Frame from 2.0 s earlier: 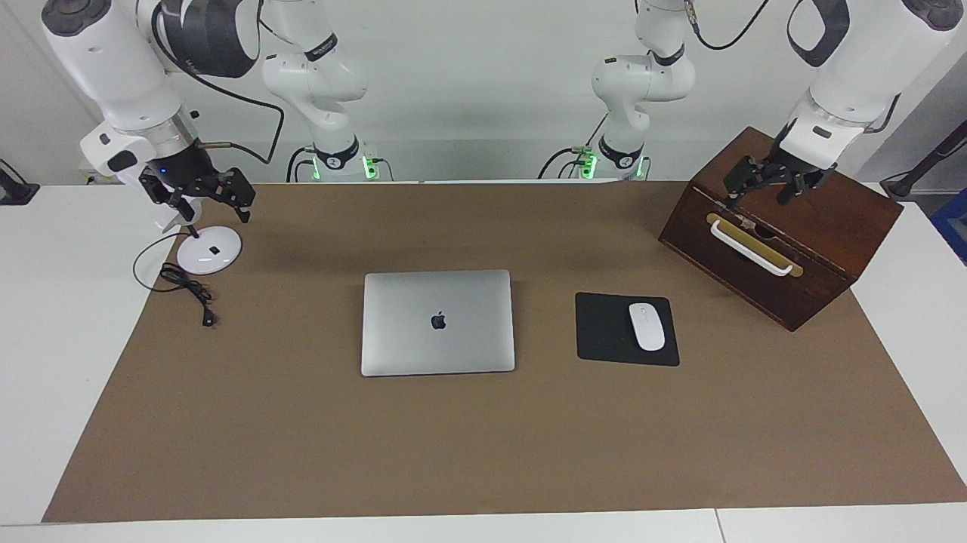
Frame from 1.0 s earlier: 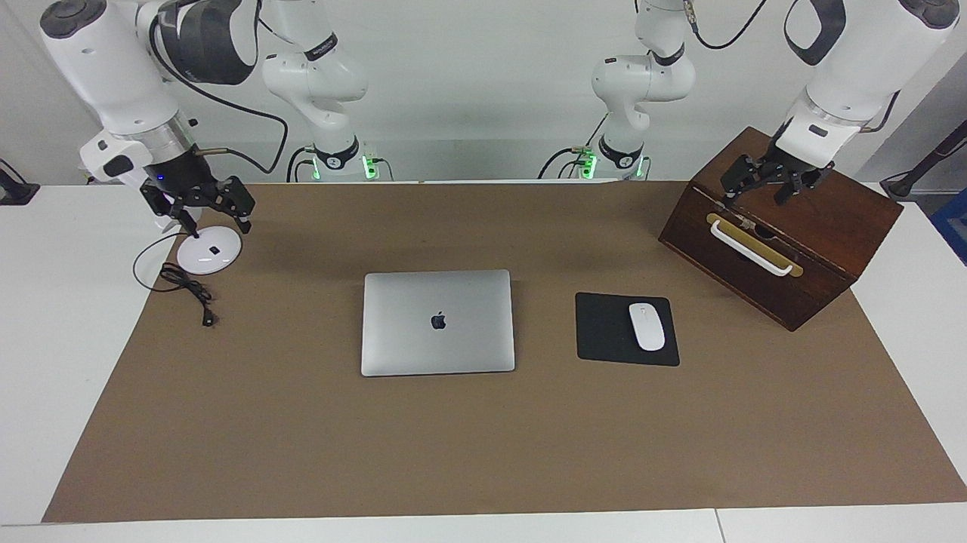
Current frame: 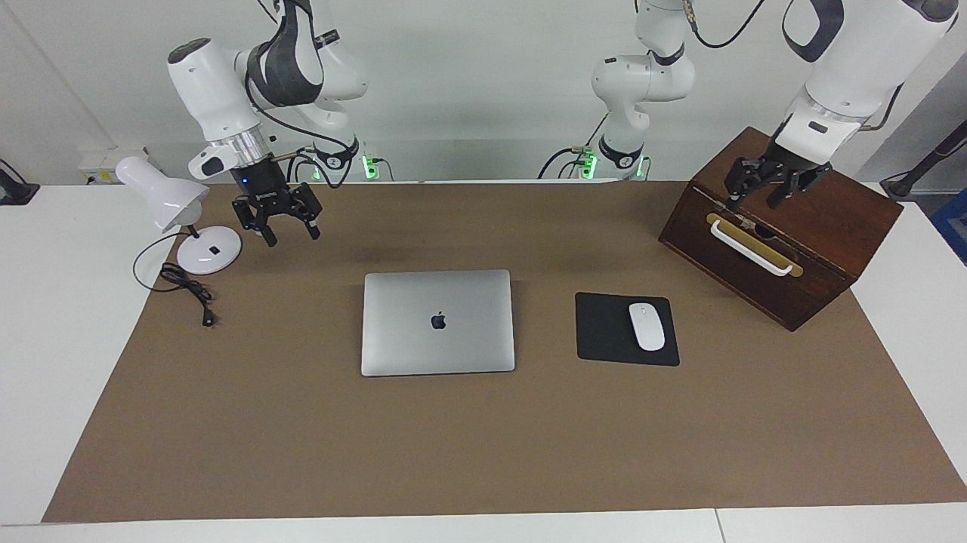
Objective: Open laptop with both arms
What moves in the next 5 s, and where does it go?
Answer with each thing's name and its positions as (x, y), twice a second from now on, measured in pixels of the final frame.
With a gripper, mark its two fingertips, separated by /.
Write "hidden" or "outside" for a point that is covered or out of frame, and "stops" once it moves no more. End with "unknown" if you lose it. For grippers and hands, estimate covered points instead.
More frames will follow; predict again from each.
robot's left gripper: (734, 205)/(772, 203) (752, 209)/(752, 209) (728, 224)/(728, 224) (689, 239)/(690, 239) (654, 246)/(654, 246) (620, 250)/(621, 250) (580, 257)/(580, 257) (552, 265)/(553, 265) (532, 267)/(533, 267) (520, 272)/(521, 272) (517, 278)/(517, 278)
robot's right gripper: (277, 245)/(317, 238) (316, 241)/(353, 236) (352, 236)/(384, 232) (384, 242)/(412, 241) (383, 245)/(414, 243) (386, 250)/(416, 247) (395, 251)/(424, 249) (409, 257)/(437, 254) (412, 260)/(442, 258) (420, 258)/(449, 256) (425, 257)/(453, 256)

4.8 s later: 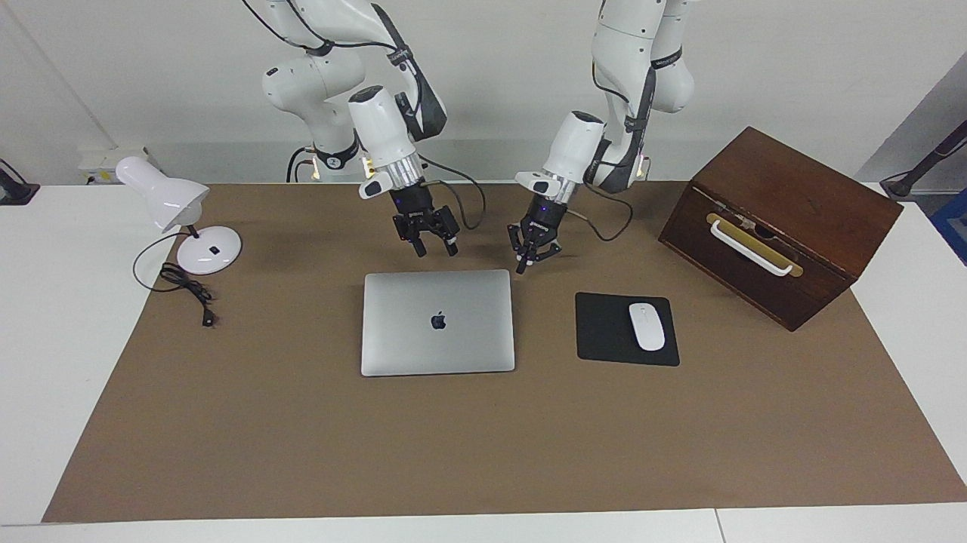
robot's left gripper: (519, 274)/(520, 274) (512, 285)/(513, 285) (506, 292)/(506, 292) stops
robot's right gripper: (425, 256)/(454, 254) (424, 258)/(453, 258) (425, 263)/(453, 264) (425, 263)/(453, 264) (422, 267)/(451, 267) (419, 272)/(448, 273) (423, 273)/(452, 274) (427, 274)/(456, 276) (428, 275)/(458, 277) (429, 279)/(460, 281) (425, 287)/(457, 289)

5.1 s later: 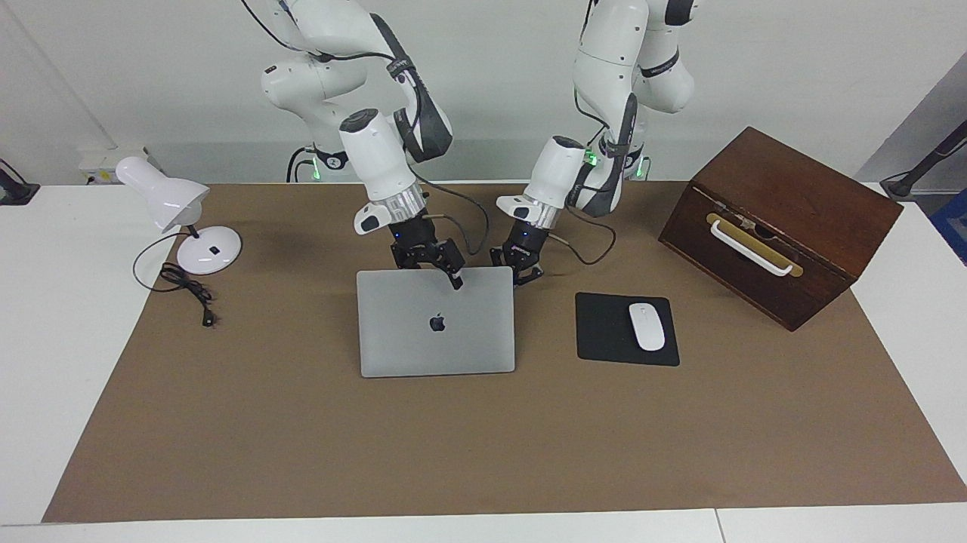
robot's right gripper: (424, 288)/(457, 290) (423, 294)/(458, 296) (408, 297)/(446, 300) (399, 304)/(439, 305) (386, 308)/(429, 309) (381, 313)/(426, 313) (371, 317)/(417, 317) (366, 322)/(412, 320) (353, 326)/(400, 324) (349, 326)/(397, 325) (329, 296)/(377, 293)

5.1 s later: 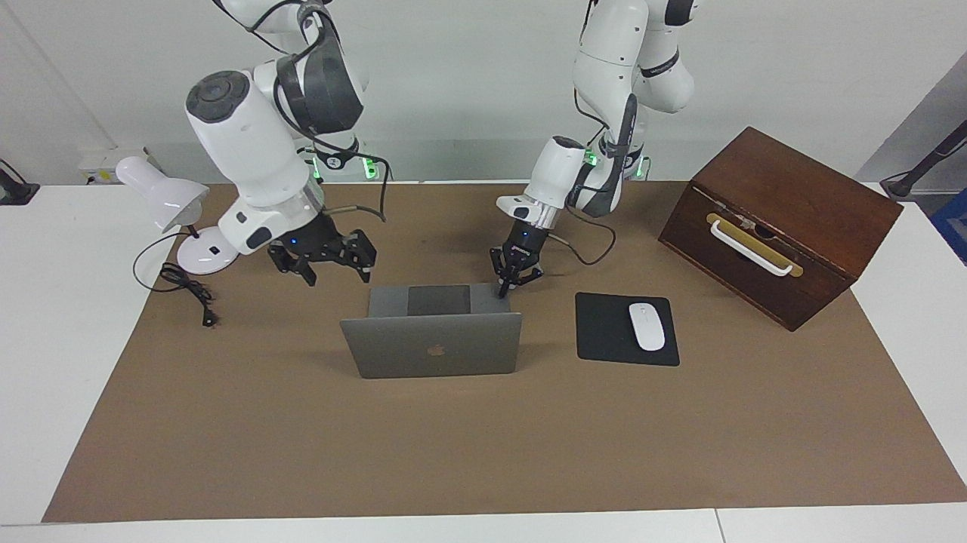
robot's left gripper: (502, 298)/(502, 298) (502, 298)/(502, 298) (499, 302)/(500, 302) (498, 308)/(499, 308) (508, 303)/(509, 303) (525, 289)/(526, 289) (562, 285)/(563, 285) (608, 273)/(608, 273) (669, 239)/(670, 239) (732, 211)/(732, 211) (751, 204)/(785, 207)
robot's right gripper: (317, 284)/(366, 281) (212, 230)/(268, 223) (191, 234)/(248, 227) (191, 237)/(248, 231) (195, 236)/(251, 232) (198, 234)/(253, 231) (198, 233)/(254, 231) (202, 234)/(257, 231) stops

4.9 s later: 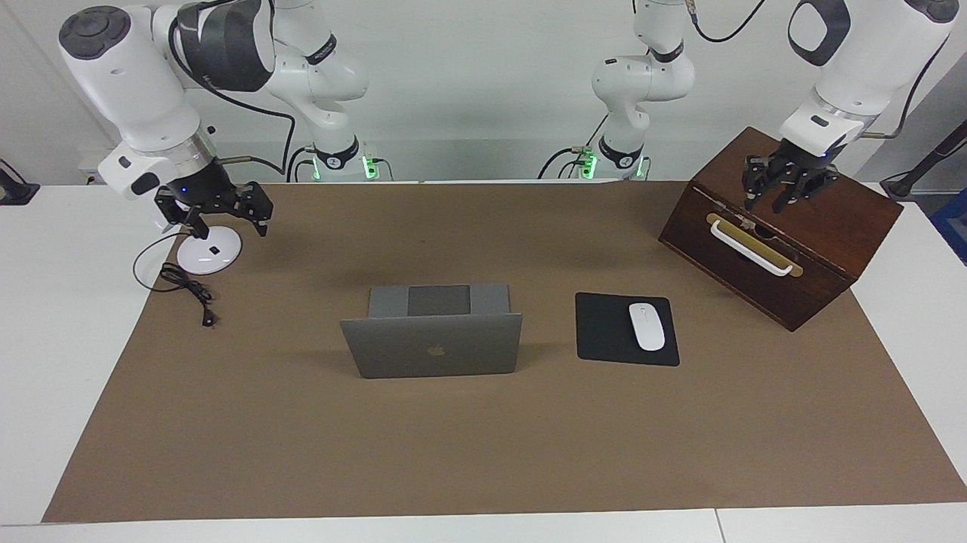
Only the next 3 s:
robot's left gripper: (751, 205)/(775, 208) (752, 202)/(803, 206) (765, 199)/(817, 201) (753, 214)/(803, 213) (741, 215)/(790, 213) stops

